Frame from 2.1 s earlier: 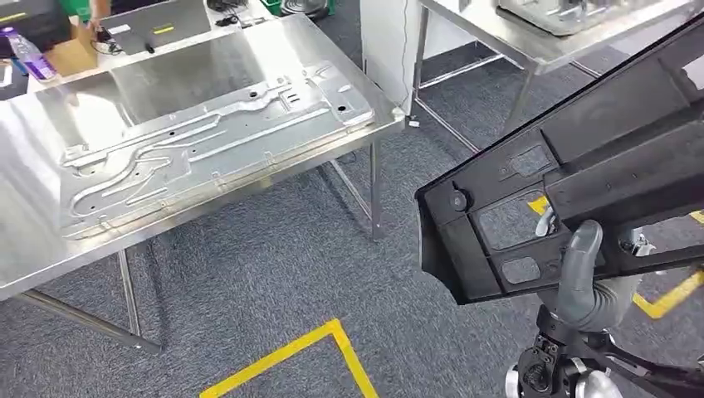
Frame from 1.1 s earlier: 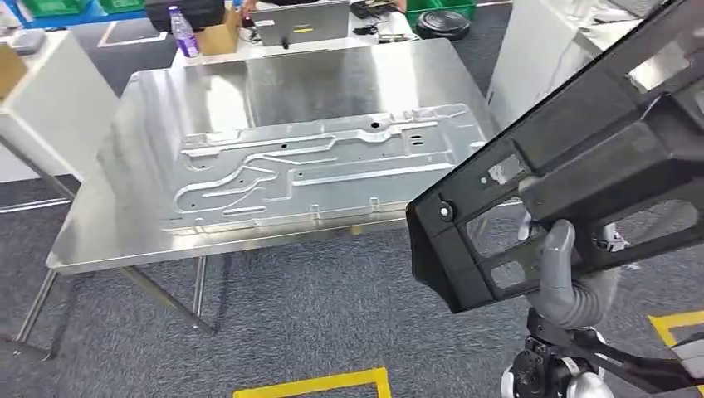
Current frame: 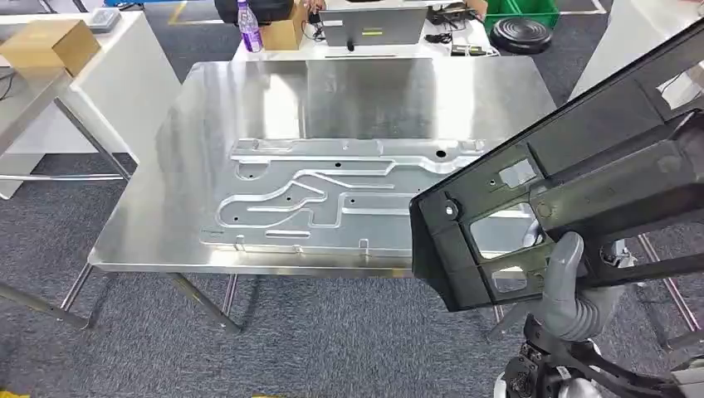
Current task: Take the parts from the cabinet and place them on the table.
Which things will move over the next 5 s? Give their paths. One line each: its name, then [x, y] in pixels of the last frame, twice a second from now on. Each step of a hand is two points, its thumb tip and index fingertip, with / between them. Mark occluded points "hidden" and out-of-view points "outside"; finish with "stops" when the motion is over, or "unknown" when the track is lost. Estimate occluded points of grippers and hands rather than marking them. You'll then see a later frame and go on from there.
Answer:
black plastic panel: [621, 178] [625, 183] [620, 180] [588, 165] [528, 151] [467, 136] [433, 136] [442, 152] [452, 155] [455, 154] [409, 194]
right robot hand: [572, 236]/[532, 233] [577, 241]/[535, 236] [572, 236]/[533, 232] [549, 222]/[516, 219] [510, 204]/[497, 196] [472, 187]/[477, 172] [451, 181]/[465, 161] [453, 192]/[466, 166] [453, 194]/[466, 160] [453, 189]/[460, 150] [430, 197]/[442, 139]

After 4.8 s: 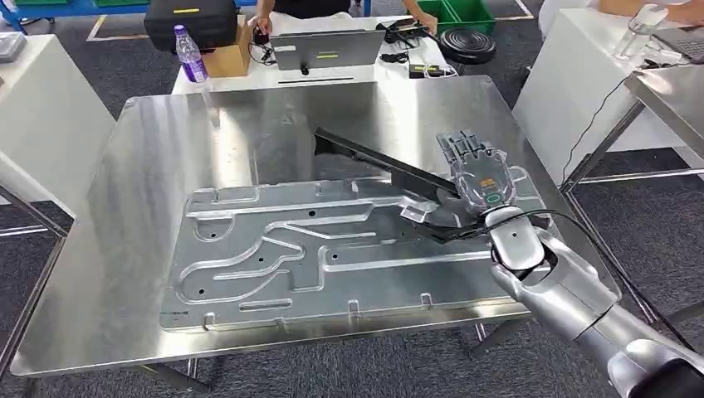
black plastic panel: [408, 183] [409, 211] [408, 213] [404, 212] [385, 200] [374, 184] [320, 180] [281, 178] [225, 192] [166, 209] [112, 228]
right robot hand: [438, 194]/[441, 136] [419, 203]/[443, 144] [431, 196]/[461, 141] [497, 194]/[485, 115] [572, 244]/[536, 112] [628, 269]/[558, 134] [638, 281]/[567, 146] [643, 292]/[577, 153] [644, 297]/[587, 177] [644, 300]/[597, 206] [644, 303]/[605, 230]

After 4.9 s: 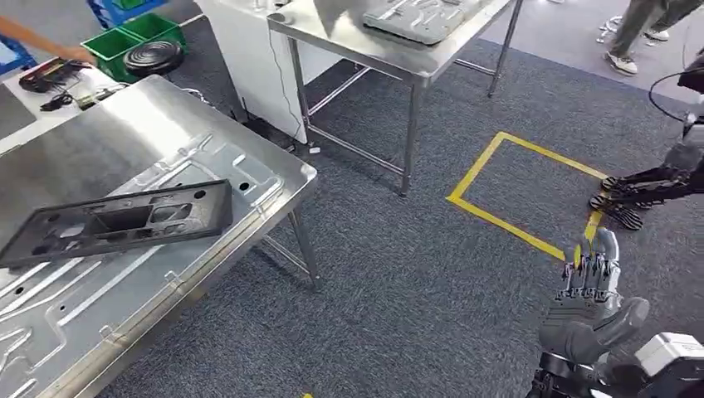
black plastic panel: [119, 223] [83, 245] [46, 276] [18, 308] [5, 341] hidden hidden hidden hidden hidden hidden
human hand on the left: outside [674, 185]/[675, 179] [633, 170]/[633, 164] [570, 145]/[568, 140] [507, 119]/[505, 114] [456, 107]/[453, 104] [395, 95]/[393, 91] [337, 94]/[333, 90] [278, 99]/[273, 95] [214, 119]/[207, 114] [150, 138]/[142, 134]
human hand on the right: outside outside outside outside [668, 162]/[683, 177] [611, 138]/[626, 152] [541, 108]/[555, 120] [474, 93]/[486, 105] [410, 81]/[421, 93] [348, 85]/[360, 95] [287, 90]/[299, 97]

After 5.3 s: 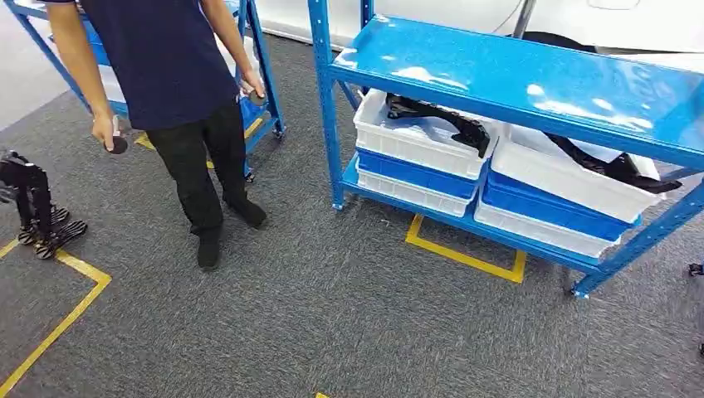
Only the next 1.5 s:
human hand on the left: [111, 150]/[102, 145] [46, 180]/[37, 175] [7, 204]/[1, 200] outside
human hand on the right: [250, 92]/[262, 98] [192, 104]/[206, 109] [133, 122]/[149, 126] [100, 132]/[117, 136]

